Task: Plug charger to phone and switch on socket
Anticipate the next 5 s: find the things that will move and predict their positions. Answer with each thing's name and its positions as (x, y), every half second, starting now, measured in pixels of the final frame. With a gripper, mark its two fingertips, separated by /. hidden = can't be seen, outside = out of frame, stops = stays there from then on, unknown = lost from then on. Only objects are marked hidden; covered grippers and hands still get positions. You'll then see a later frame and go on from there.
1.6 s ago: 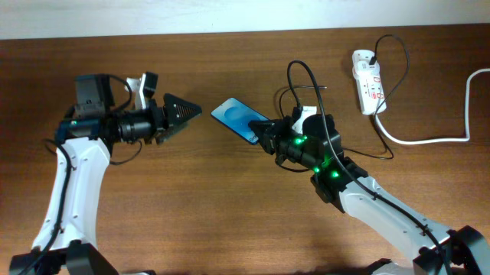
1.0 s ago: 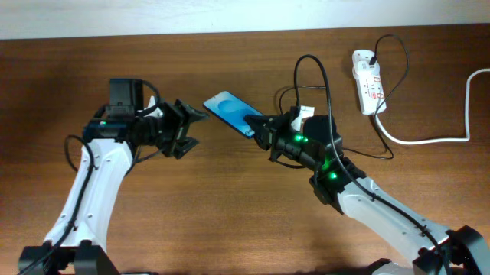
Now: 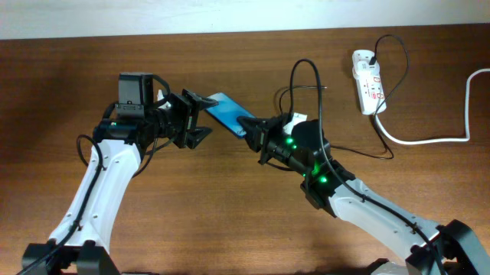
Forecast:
blue-screen smartphone: (231, 115) (230, 116) (229, 117) (227, 117) (226, 116) (227, 117) (226, 125) (212, 144) (201, 160) stops
robot's left gripper: (211, 129)/(216, 103) (217, 115)/(220, 103) (219, 114)/(221, 105) (220, 114)/(222, 104) (221, 110)/(221, 108) (221, 111)/(221, 109) (220, 116)/(221, 114) (205, 140)/(206, 139) (200, 153)/(201, 153) stops
robot's right gripper: (238, 120)/(238, 120) (234, 122)/(234, 122) (236, 121)/(236, 121) (233, 121)/(233, 121) (234, 120)/(234, 120) (235, 118)/(233, 125) (236, 119)/(235, 140) (237, 139)/(252, 166) (235, 157)/(259, 172) (289, 171)/(319, 182) (313, 175)/(347, 188)

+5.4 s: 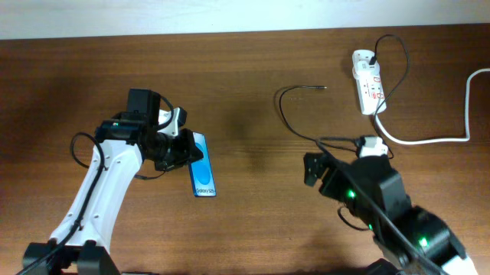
blue-screen smartphone: (201, 164) (200, 165) (199, 165) (198, 164) (198, 164) (198, 164) (196, 160) (191, 150) (186, 139) (187, 136) (190, 131)
black charging cable: (357, 110) (357, 110) (357, 110) (357, 110) (357, 111) (357, 113) (355, 118) (352, 127) (349, 136) (342, 146) (332, 151)
robot's left gripper: (200, 157)/(201, 156) (200, 158)/(201, 157) (200, 157)/(201, 157) (198, 157)/(199, 157) (198, 157)/(199, 157) (198, 157)/(199, 157) (198, 157)/(199, 157) (198, 153)/(199, 153) (186, 130)/(187, 130) (185, 126)/(186, 125) (193, 123)/(194, 123)
robot's right gripper: (307, 156)/(340, 169) (311, 87)/(336, 111) (301, 69)/(313, 92) (307, 76)/(313, 94) (308, 79)/(310, 87) (306, 82)/(307, 82) (293, 111)/(293, 111) (266, 153)/(266, 153) (256, 170)/(256, 170) (263, 205)/(263, 205) (252, 227)/(252, 227)

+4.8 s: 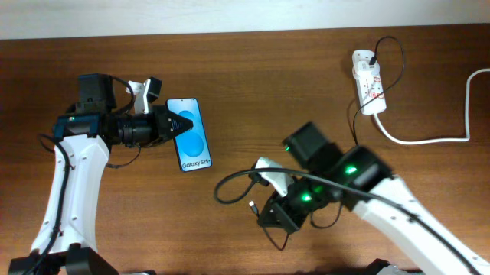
blue-screen smartphone: (188, 134) (193, 126) (195, 115) (197, 112) (198, 113) (199, 113) (199, 113) (201, 114) stops
black charging cable: (338, 152) (324, 149) (315, 143) (315, 136) (316, 133) (316, 133) stops
robot's left gripper: (190, 124)/(191, 124) (196, 119)/(196, 119) (196, 100)/(196, 100) (199, 101)/(199, 100) (201, 102)/(201, 101) (201, 102)/(201, 102) (201, 102)/(201, 101) (205, 103)/(206, 103) stops
robot's right gripper: (260, 223)/(260, 223) (231, 214)/(231, 214) (215, 196)/(215, 196) (210, 187)/(210, 186) (218, 175)/(218, 175) (216, 176)/(216, 176) (214, 174)/(214, 173) (210, 175)/(210, 175) (211, 177)/(211, 177) stops

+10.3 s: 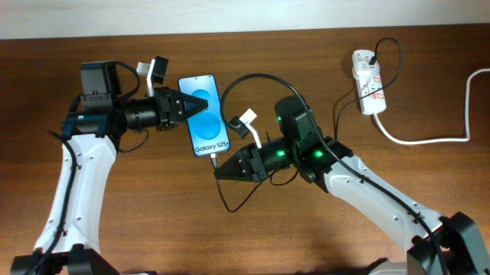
blue-screen smartphone: (204, 115) (204, 115) (204, 115) (204, 116) (203, 117) (201, 115) (201, 114) (196, 110) (191, 107) stops
robot's left gripper: (206, 104)/(206, 104) (206, 104)/(206, 104) (206, 104)/(206, 104) (206, 105)/(206, 104) (206, 106)/(206, 105) (204, 104)/(204, 104) (203, 103)/(204, 103) (202, 99)/(203, 99) (192, 96)/(192, 96) stops
robot's right gripper: (216, 176)/(216, 176) (216, 176)/(216, 176) (216, 175)/(216, 175) (216, 175)/(216, 175) (217, 172)/(217, 172) (214, 167)/(214, 167) (210, 161)/(210, 161) (211, 161)/(211, 161) (216, 165)/(216, 165) (207, 170)/(207, 170) (223, 170)/(223, 170)

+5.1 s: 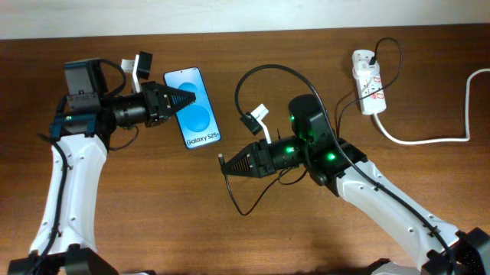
robot's right gripper: (223, 170)/(224, 170) (221, 169)/(221, 169) (214, 168)/(214, 168) (213, 167)/(213, 167) (212, 164)/(212, 164) stops

